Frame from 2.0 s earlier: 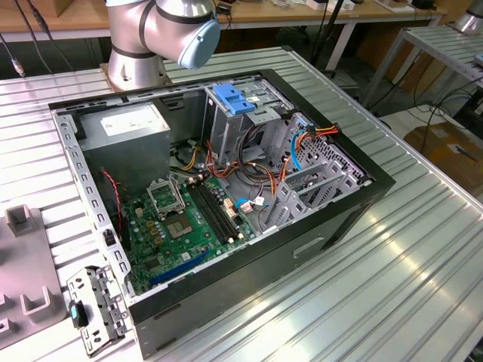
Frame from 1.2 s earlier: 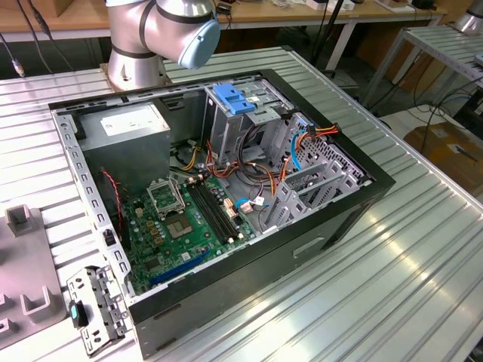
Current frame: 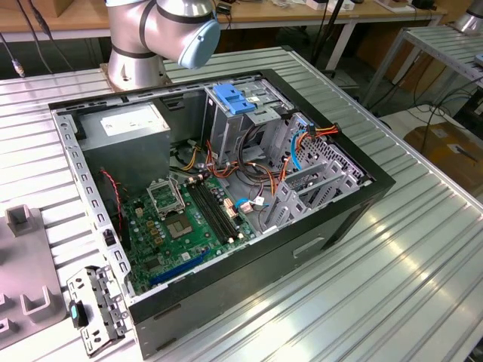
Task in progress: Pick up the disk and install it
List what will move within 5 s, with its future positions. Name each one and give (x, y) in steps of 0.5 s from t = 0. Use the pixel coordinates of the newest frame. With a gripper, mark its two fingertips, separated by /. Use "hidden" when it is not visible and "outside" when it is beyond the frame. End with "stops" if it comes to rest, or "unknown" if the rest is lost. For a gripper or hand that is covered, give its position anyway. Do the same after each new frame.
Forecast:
hard disk in blue caddy: hidden hidden hidden hidden hidden hidden (1, 113) (2, 109) (3, 107) (3, 105) (5, 103)

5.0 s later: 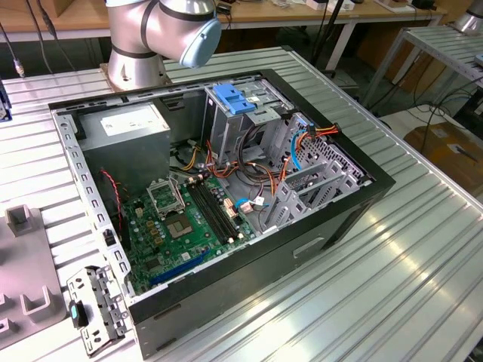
hard disk in blue caddy: (5, 103) (5, 99) (6, 96) (7, 93) (8, 90) (8, 86) (10, 82) (11, 77) (12, 74) (13, 71) (15, 69)

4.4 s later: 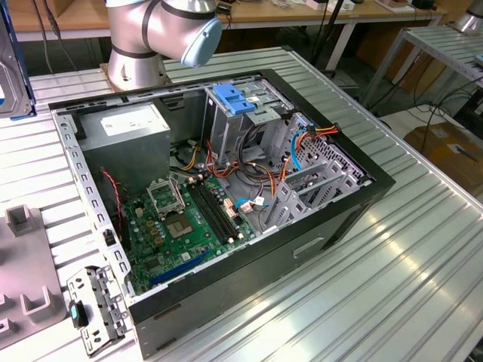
hard disk in blue caddy: (13, 71) (14, 69) (16, 68) (17, 66) (18, 65) (20, 64) (22, 63) (24, 62) stops

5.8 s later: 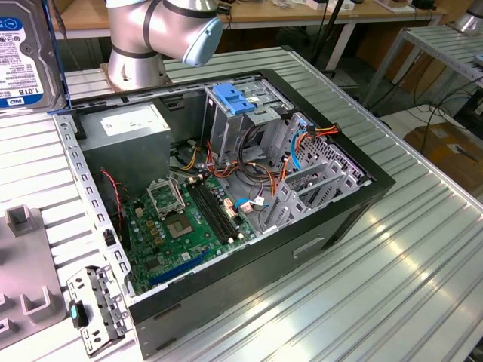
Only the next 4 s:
hard disk in blue caddy: (29, 60) (31, 59) (34, 59) (37, 59) (42, 59) (53, 57) (65, 56) (77, 55) (86, 54)
gripper: outside outside outside outside outside (12, 19)/(17, 34) (27, 18)/(32, 33) (42, 18)/(48, 32) (54, 18)/(60, 31)

